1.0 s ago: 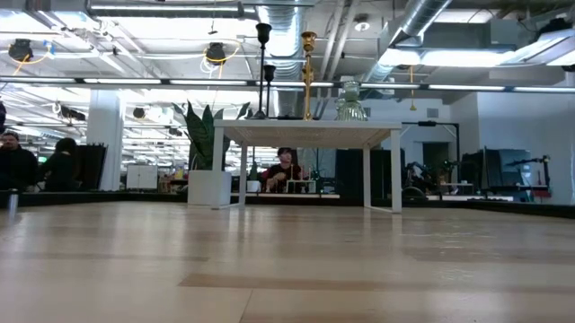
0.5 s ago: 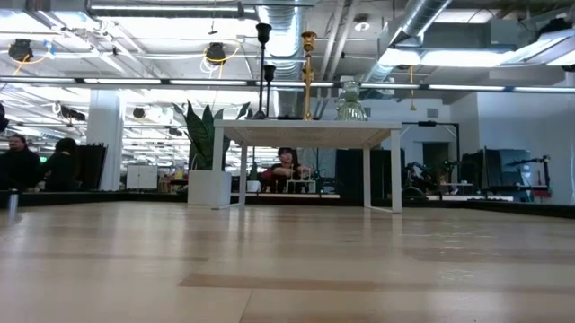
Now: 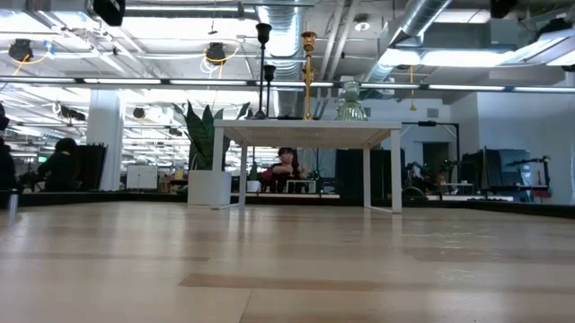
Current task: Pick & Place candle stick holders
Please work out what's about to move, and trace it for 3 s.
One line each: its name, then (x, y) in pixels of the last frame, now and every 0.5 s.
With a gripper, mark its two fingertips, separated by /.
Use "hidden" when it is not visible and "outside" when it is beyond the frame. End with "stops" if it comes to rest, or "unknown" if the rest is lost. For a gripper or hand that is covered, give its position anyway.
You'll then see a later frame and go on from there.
robot's left gripper: outside (162, 22)/(162, 22) (161, 78)/(161, 78) (158, 98)/(157, 97) stops
robot's right gripper: outside outside (445, 41)/(445, 41) (445, 97)/(445, 97) (449, 83)/(449, 83) stops

